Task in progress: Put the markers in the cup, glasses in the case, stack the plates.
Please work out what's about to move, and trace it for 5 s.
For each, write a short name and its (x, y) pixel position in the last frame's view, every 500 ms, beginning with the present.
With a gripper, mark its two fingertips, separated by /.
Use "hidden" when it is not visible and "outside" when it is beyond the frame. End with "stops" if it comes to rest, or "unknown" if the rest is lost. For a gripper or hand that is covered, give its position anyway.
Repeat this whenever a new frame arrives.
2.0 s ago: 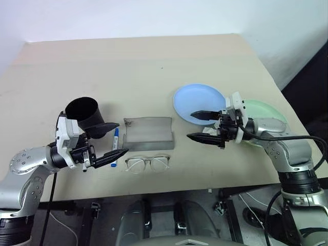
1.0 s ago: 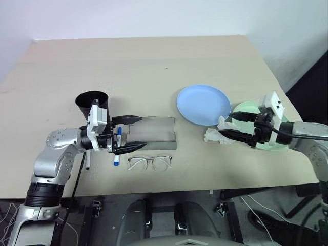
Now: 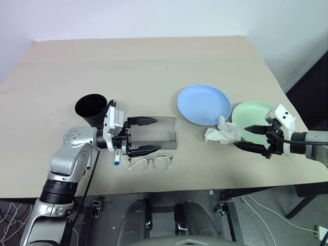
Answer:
green plate: (261, 126) (261, 126) (261, 125) (254, 119) (238, 101) (223, 82) (202, 90) (201, 101) (205, 103) stops
left gripper: (158, 120)/(161, 147) (163, 123)/(168, 149) (158, 124)/(166, 149) (156, 126)/(165, 150) (157, 125)/(165, 149) (158, 124)/(166, 148) (157, 123)/(166, 147) (154, 122)/(163, 146) stops
right gripper: (244, 129)/(233, 143) (245, 134)/(234, 150) (247, 136)/(238, 149) (241, 133)/(239, 135) (229, 116)/(227, 118) (216, 98)/(214, 101) (196, 105)/(195, 108) (197, 118)/(195, 121) (199, 121)/(198, 124) (203, 112)/(198, 126) (222, 109)/(213, 126)

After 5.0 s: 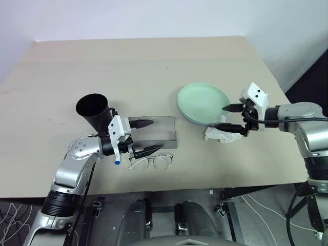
green plate: (204, 103) (204, 103) (204, 103) (204, 103) (204, 103) (204, 103) (202, 103) (200, 102) (198, 102) stops
crumpled white tissue: (223, 132) (223, 132) (225, 133) (223, 113) (206, 94) (201, 100) (200, 102) (197, 105) stops
gray glasses case: (152, 133) (152, 133) (152, 133) (152, 133) (152, 133) (152, 133) (150, 134) (148, 134) stops
black-capped marker: (89, 152) (89, 152) (89, 152) (89, 152) hidden hidden (87, 153) (84, 155) stops
blue-capped marker: (118, 146) (118, 146) (118, 146) (118, 146) (118, 146) (118, 146) (117, 147) (114, 148) (114, 148) stops
left gripper: (154, 121)/(163, 145) (154, 123)/(163, 147) (154, 124)/(162, 147) (153, 123)/(161, 147) (143, 127)/(154, 152) (131, 137)/(143, 161) (115, 140)/(129, 162) (102, 141)/(119, 160) (104, 142)/(121, 161) (106, 143)/(122, 162) (108, 144)/(124, 163)
right gripper: (222, 109)/(213, 126) (230, 121)/(219, 134) (235, 128)/(221, 140) (229, 116)/(228, 118) (208, 95)/(207, 97) (206, 89)/(196, 101) (187, 83)/(181, 97) (160, 128)/(163, 145) (154, 141)/(158, 159) (147, 154)/(153, 173) (146, 162)/(152, 178)

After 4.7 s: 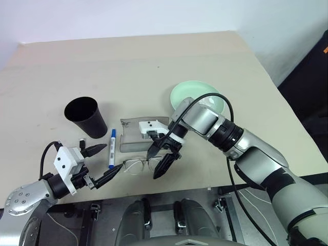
eyeglasses: (146, 165) (145, 166) (145, 168) (146, 154) (145, 128) (145, 133) (145, 139) stops
left gripper: (107, 145)/(124, 163) (108, 144)/(124, 163) (108, 144)/(125, 163) (106, 146)/(123, 165) (99, 149)/(115, 169) (95, 149)/(112, 169) (97, 149)/(114, 168) (100, 149)/(118, 168) (103, 147)/(120, 167) (104, 145)/(120, 164) (99, 142)/(117, 161)
right gripper: (147, 160)/(154, 179) (145, 163)/(150, 178) (144, 167)/(147, 175) (146, 151)/(147, 154) (146, 126)/(147, 129) (145, 131)/(146, 134) (145, 139)/(146, 141) (144, 137)/(146, 143) (145, 129)/(146, 137) (146, 120)/(147, 124) (146, 131)/(147, 134)

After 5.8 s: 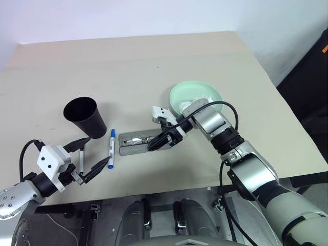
black-capped marker: (82, 156) (82, 156) (82, 156) (82, 156) (82, 156) (82, 156) (82, 156) (82, 156) (82, 156) (82, 156) (69, 159)
left gripper: (91, 138)/(111, 156) (90, 139)/(110, 157) (89, 140)/(109, 158) (88, 137)/(109, 156) (88, 135)/(109, 153) (82, 136)/(104, 152) (75, 140)/(98, 156) (58, 149)/(85, 157) (60, 156)/(85, 158) (62, 156)/(86, 157) (64, 158)/(72, 158)
right gripper: (147, 148)/(148, 150) (142, 130)/(142, 131) (140, 112)/(140, 113) (148, 118)/(148, 120) (150, 135)/(150, 137) (149, 138)/(149, 140) (145, 142)/(145, 145) (145, 138)/(145, 140) (146, 130)/(146, 132) (149, 126)/(150, 128) (151, 123)/(151, 125)

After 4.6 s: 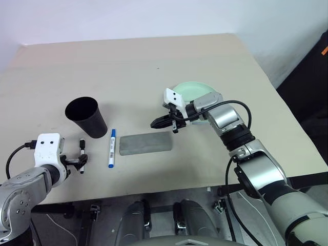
black-capped marker: (82, 156) (66, 159) (28, 149) (35, 104) (54, 64) (76, 77) (82, 84) hidden hidden hidden hidden
left gripper: (63, 156)/(86, 156) (65, 158)/(68, 158) (27, 146)/(31, 146) (33, 103)/(39, 103) (52, 64)/(58, 66) (74, 77)/(80, 79) (80, 84)/(86, 85) (75, 83)/(88, 87) (69, 82)/(90, 89) (58, 89)/(86, 97) (64, 134)/(92, 141)
right gripper: (150, 125)/(151, 127) (151, 123)/(151, 125) (149, 115)/(149, 117) (147, 110)/(147, 112) (147, 107)/(147, 109) (152, 105)/(152, 107) (155, 107)/(156, 109) stops

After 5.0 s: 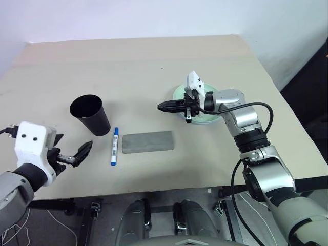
blue-capped marker: (114, 147) (114, 147) (115, 146) (116, 146) (118, 145) (118, 143) (115, 131) (122, 96) (104, 49) (75, 60) (72, 70)
left gripper: (64, 134)/(92, 141) (82, 149)/(108, 153) (93, 148)/(116, 151) (102, 147)/(123, 150) (107, 147)/(124, 149) (114, 145)/(119, 146) (111, 134)/(117, 135) (118, 99)/(125, 103) (101, 59)/(109, 62) (73, 68)/(80, 71) (70, 76)/(78, 79)
right gripper: (157, 106)/(157, 108) (158, 99)/(159, 121) (160, 95)/(158, 117) (161, 93)/(158, 115) (162, 94)/(158, 116) (163, 93)/(159, 115) (163, 93)/(159, 114) (166, 91)/(161, 112) (167, 91)/(162, 113) stops

